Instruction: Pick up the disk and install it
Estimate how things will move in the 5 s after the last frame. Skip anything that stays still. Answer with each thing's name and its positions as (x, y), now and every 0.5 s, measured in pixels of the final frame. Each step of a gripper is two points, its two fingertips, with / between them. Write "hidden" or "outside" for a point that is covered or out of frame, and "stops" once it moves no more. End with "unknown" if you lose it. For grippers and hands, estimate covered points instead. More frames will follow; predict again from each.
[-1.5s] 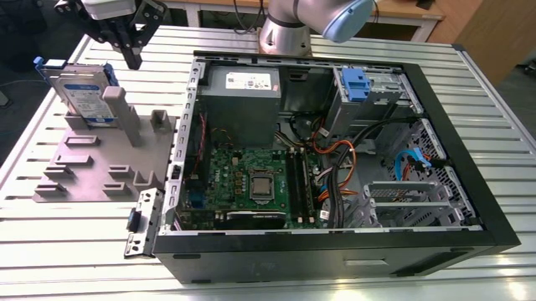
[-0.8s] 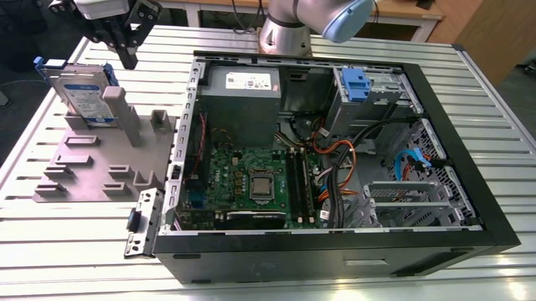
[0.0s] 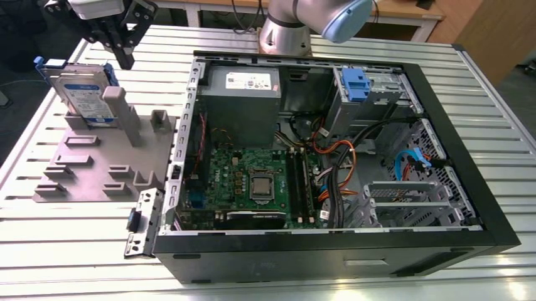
gripper: (133, 67)/(132, 67) (132, 67)/(131, 67) (131, 67)/(131, 67) (130, 67)/(129, 66) (129, 66)/(129, 66) (129, 66)/(128, 66) (128, 66)/(127, 66) (125, 66)/(124, 66) (121, 66)/(120, 66) (119, 64)/(118, 64) (120, 61)/(119, 61)

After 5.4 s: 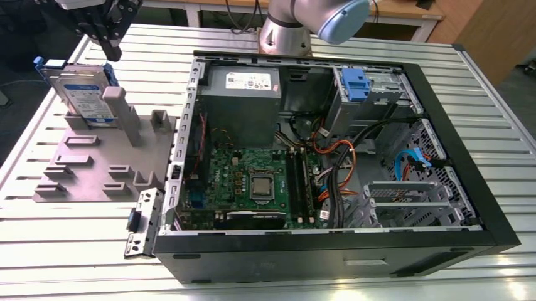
gripper: (120, 59)/(119, 59) (119, 59)/(119, 59) (119, 58)/(119, 58) (119, 58)/(118, 58) (114, 57)/(113, 57) (107, 57)/(107, 57) (102, 57)/(102, 57) stops

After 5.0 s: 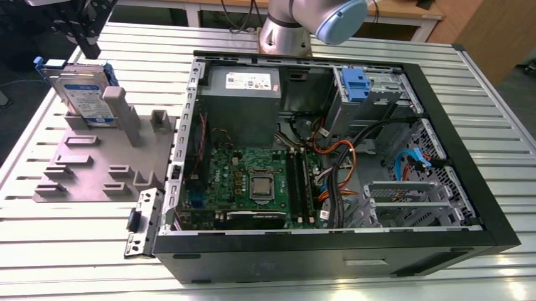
gripper: (99, 57)/(98, 57) (98, 57)/(97, 57) (97, 57)/(96, 57) (95, 57)/(94, 57) (92, 57)/(92, 57) (90, 57)/(89, 57) (87, 57)/(87, 57) (86, 57)/(86, 57) stops

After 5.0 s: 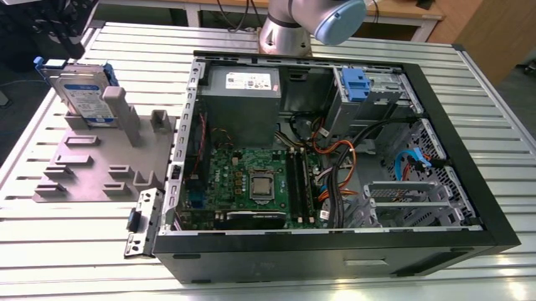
gripper: (83, 57)/(82, 56) (82, 56)/(81, 56) (79, 56)/(79, 56) (78, 56)/(77, 56) (77, 56)/(77, 56) (77, 56)/(76, 56) (74, 56)/(73, 56) (69, 56)/(69, 56) stops

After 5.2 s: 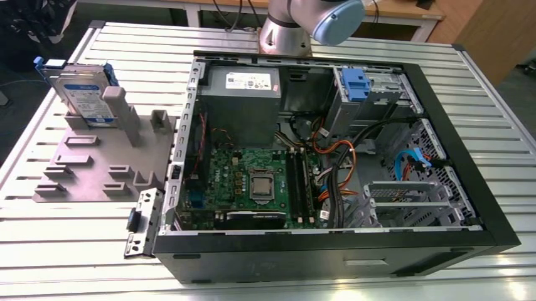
gripper: (64, 56)/(64, 56) (62, 56)/(62, 56) (62, 56)/(62, 56) (62, 56)/(62, 56) (61, 56)/(61, 56) (57, 53)/(57, 53) (51, 51)/(50, 51) stops

